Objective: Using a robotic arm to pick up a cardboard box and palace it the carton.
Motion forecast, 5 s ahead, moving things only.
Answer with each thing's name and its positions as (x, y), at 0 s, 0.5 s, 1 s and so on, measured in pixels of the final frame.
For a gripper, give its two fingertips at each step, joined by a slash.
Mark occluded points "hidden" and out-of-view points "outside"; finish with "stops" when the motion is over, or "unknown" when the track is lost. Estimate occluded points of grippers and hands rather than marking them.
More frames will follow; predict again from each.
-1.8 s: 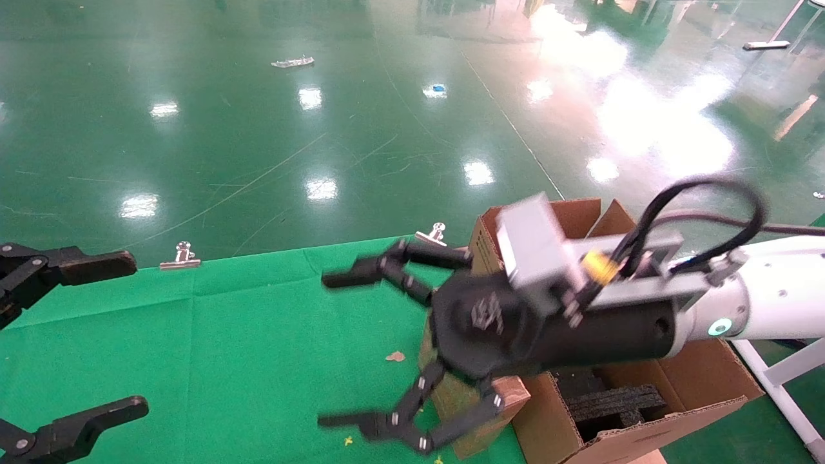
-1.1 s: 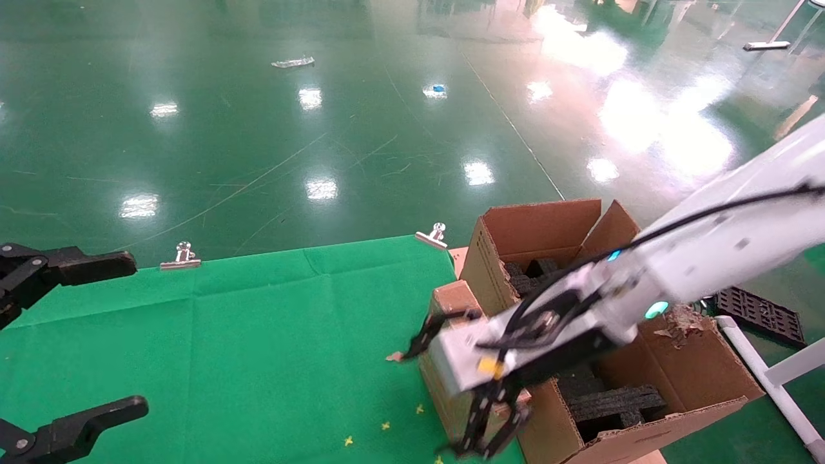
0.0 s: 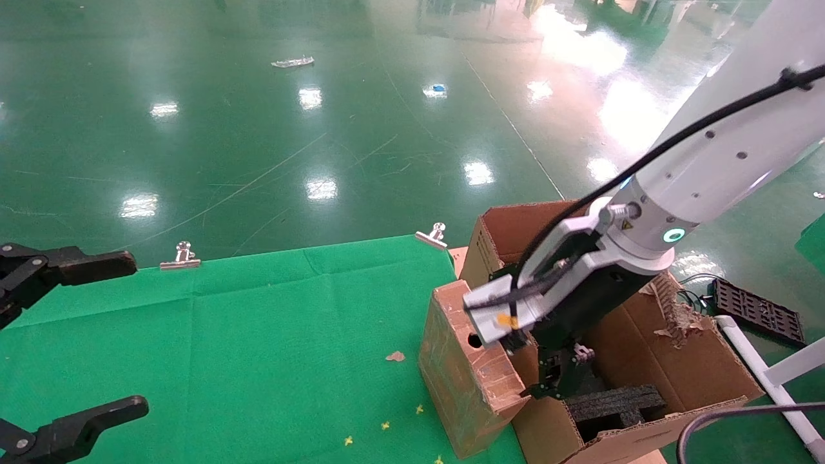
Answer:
small brown cardboard box: (472, 369) (472, 369) (472, 369) (474, 368) (475, 366) (485, 323) (592, 142) (652, 234) (655, 301) (642, 322) (625, 330)
robot's left gripper: outside/(29, 326) outside/(29, 326) outside/(29, 326) outside/(30, 326) (46, 456)/(41, 332) (65, 422)/(60, 351) (72, 392)/(70, 373) (72, 386)/(71, 379) (71, 394)/(70, 371) (64, 424)/(59, 349) (44, 458)/(39, 331)
robot's right gripper: (517, 390)/(488, 329) (480, 376)/(500, 326) (465, 390)/(495, 348) (473, 403)/(499, 361) (484, 402)/(502, 373) (465, 319)/(474, 309) (574, 162)/(583, 157) (661, 258)/(671, 255) (674, 315)/(684, 312) (655, 343)/(665, 341) (631, 352)/(640, 350)

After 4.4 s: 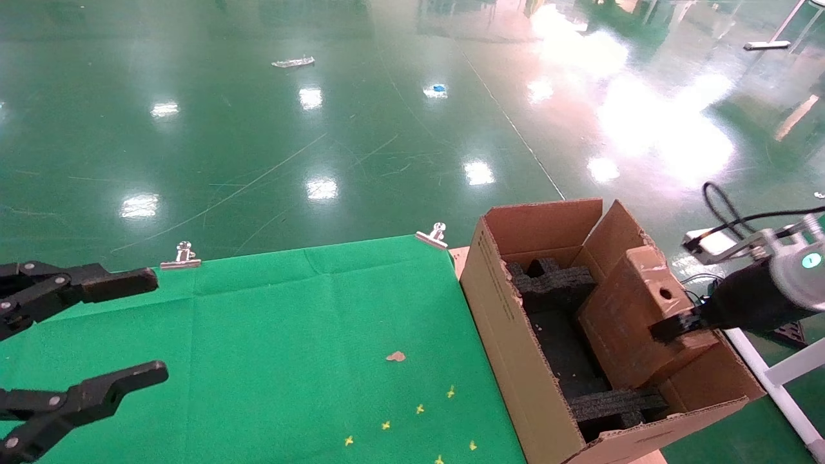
small brown cardboard box: (646, 320) (625, 330) (623, 329) (621, 329) (611, 335) (600, 342) (594, 345) stops
robot's left gripper: (66, 417)/(62, 354) (48, 453)/(43, 334) outside/(30, 326) stops
robot's right gripper: (661, 339)/(671, 337) (635, 351)/(644, 349) (627, 350)/(635, 348) (629, 351)/(643, 346) (621, 346)/(648, 336) (609, 268)/(646, 256) (604, 180)/(641, 162) (543, 183)/(574, 159) (456, 221)/(479, 187) (392, 267)/(408, 216) (352, 331)/(361, 249)

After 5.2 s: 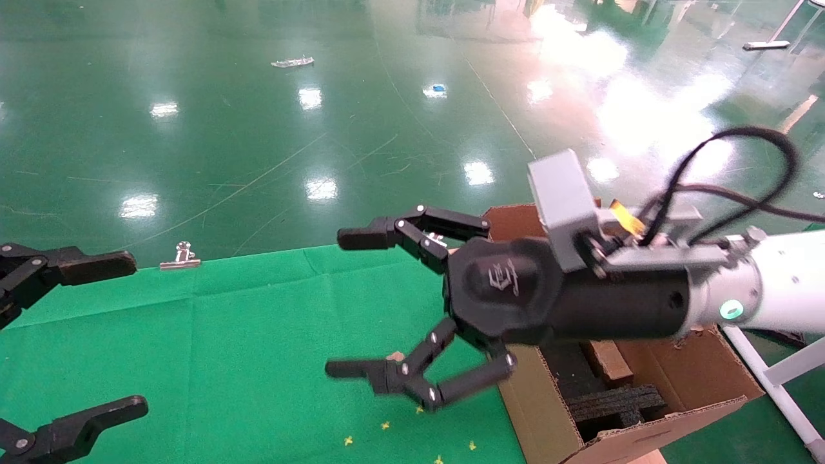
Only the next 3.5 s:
robot's right gripper: (346, 361)/(351, 264) (343, 385)/(346, 276) (344, 378)/(347, 272) stops

